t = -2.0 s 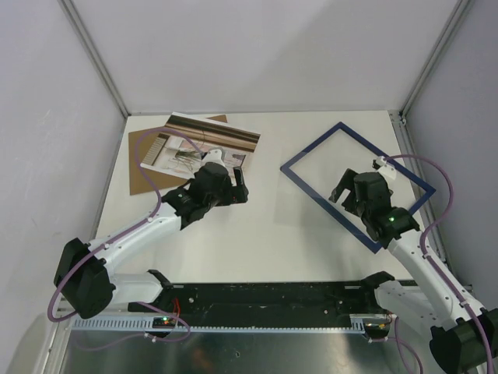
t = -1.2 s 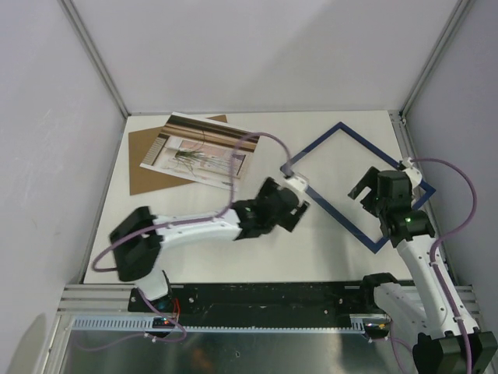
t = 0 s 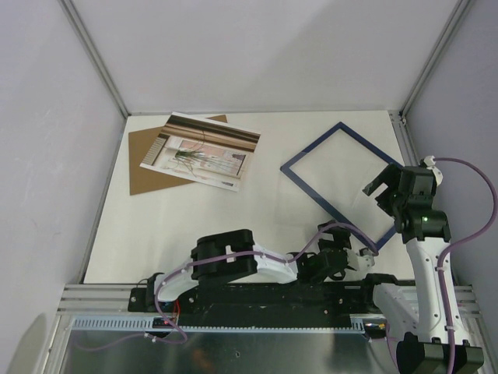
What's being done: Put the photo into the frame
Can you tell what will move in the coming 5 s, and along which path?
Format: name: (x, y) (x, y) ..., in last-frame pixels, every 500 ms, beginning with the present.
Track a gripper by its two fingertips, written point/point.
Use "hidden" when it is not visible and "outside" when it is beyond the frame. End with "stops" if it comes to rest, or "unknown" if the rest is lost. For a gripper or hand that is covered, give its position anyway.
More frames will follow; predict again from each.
clear plastic pane: (327, 198) (327, 198) (326, 195) (325, 189) (318, 177) (302, 160) (283, 153) (256, 152) (228, 160) (219, 166) (216, 168)
printed photo: (202, 151) (202, 151) (202, 151) (202, 151) (202, 151) (202, 151) (198, 150) (191, 148) stops
robot's left gripper: (334, 220)/(340, 243) (329, 209)/(337, 228) (324, 217)/(325, 220) (314, 203)/(314, 203) (292, 179)/(292, 179) (279, 159)/(279, 159) (270, 156)/(270, 156) (257, 137)/(257, 137) (248, 122)/(248, 122) (243, 138)/(243, 138) (241, 145)/(241, 145)
robot's right gripper: (369, 187)/(391, 206) (369, 188)/(391, 207) (369, 187)/(392, 206) (368, 185)/(391, 203) (380, 153)/(404, 172) (389, 121)/(411, 141) (383, 119)/(405, 139) (374, 123)/(397, 141) (333, 135)/(358, 147) (297, 163)/(322, 170) (278, 174)/(302, 178)

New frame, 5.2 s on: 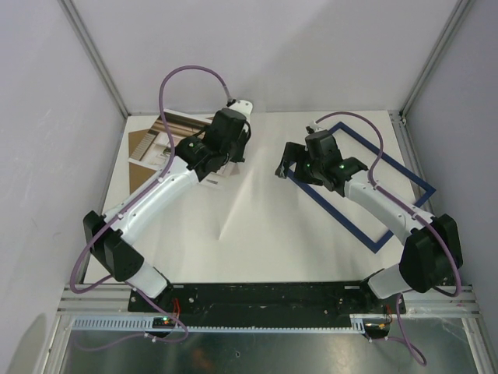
blue wooden picture frame: (358, 187) (358, 187) (358, 187) (358, 187) (358, 187) (358, 187) (351, 188) (333, 189) (322, 192) (323, 195) (304, 175)
clear plastic pane: (216, 169) (215, 169) (214, 167) (214, 166) (214, 164) (207, 155) (206, 153) (207, 153) (205, 152) (199, 151) (192, 150)
robot's left gripper: (235, 147)/(239, 148) (232, 147)/(237, 149) (229, 145)/(236, 147) (231, 143)/(235, 144) (229, 139)/(229, 139) (217, 117)/(217, 117) (212, 111)/(212, 111) (211, 112)/(211, 112) (209, 112)/(209, 112) (204, 111)/(204, 111) (178, 107)/(178, 107)
robot's right gripper: (277, 173)/(301, 178) (277, 173)/(301, 177) (282, 172)/(306, 176) (283, 173)/(307, 177) (290, 175)/(315, 178) (304, 195)/(328, 193) (304, 201)/(321, 199) (269, 192)/(285, 192) (273, 207)/(288, 203) (285, 211)/(286, 210) (263, 156)/(267, 156)

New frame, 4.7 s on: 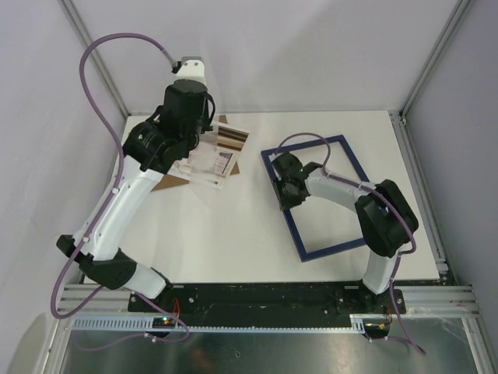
blue wooden picture frame: (324, 196) (290, 159) (267, 142) (268, 159) (282, 174) (297, 187) (297, 199) (295, 202) (293, 205) (284, 205) (279, 206)
clear plastic pane: (196, 150) (189, 149) (186, 149) (190, 150) (193, 151) (197, 153) (203, 155) (209, 159) (216, 162) (222, 168) (230, 176)
robot's left gripper: (197, 111)/(197, 111) (169, 105)/(169, 105) (176, 111)/(176, 111) (179, 112)/(179, 112) (184, 114)/(184, 114) (188, 114)/(188, 114) (198, 120)/(198, 120) (210, 131)/(210, 131) (215, 133)/(215, 133) (213, 139)/(213, 139) (220, 145)/(220, 145)
robot's right gripper: (284, 208)/(287, 207) (263, 129)/(266, 130) (267, 117)/(267, 120) (280, 130)/(279, 133) (296, 142)/(292, 149) (321, 157)/(322, 170) (327, 193)/(337, 206) (334, 206)/(349, 217) (337, 210)/(344, 212) (328, 209)/(333, 210) (324, 210)/(329, 211)

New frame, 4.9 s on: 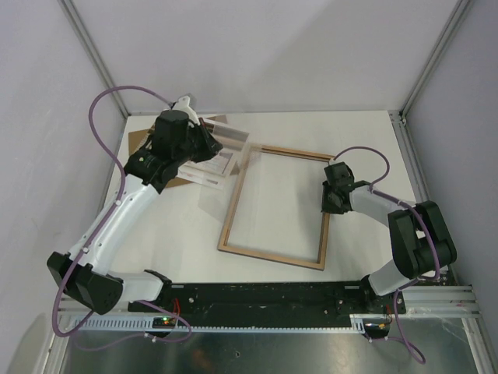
clear plastic pane: (229, 175) (234, 182) (241, 189) (254, 196) (263, 200) (266, 202) (269, 205) (273, 207) stops
robot's left gripper: (221, 145)/(221, 145) (226, 153)/(226, 153) (226, 160)/(226, 160) (232, 164)/(232, 164) (236, 167)/(236, 167) (239, 170)/(239, 170) (244, 174)/(244, 174) (252, 179)/(252, 179) stops
robot's right gripper: (324, 211)/(329, 211) (318, 213)/(323, 213) (316, 208)/(331, 210) (329, 195)/(335, 198) (329, 199)/(331, 200) (328, 204)/(329, 204) stops

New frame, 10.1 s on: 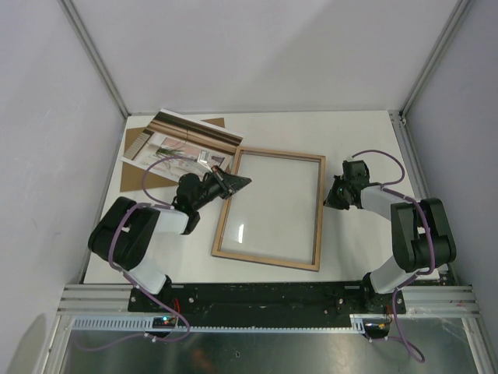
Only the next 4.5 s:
robot's left gripper: (250, 180)/(250, 180) (249, 180)/(249, 180) (248, 181)/(248, 181) (246, 185)/(246, 185) (245, 189)/(245, 189) stops

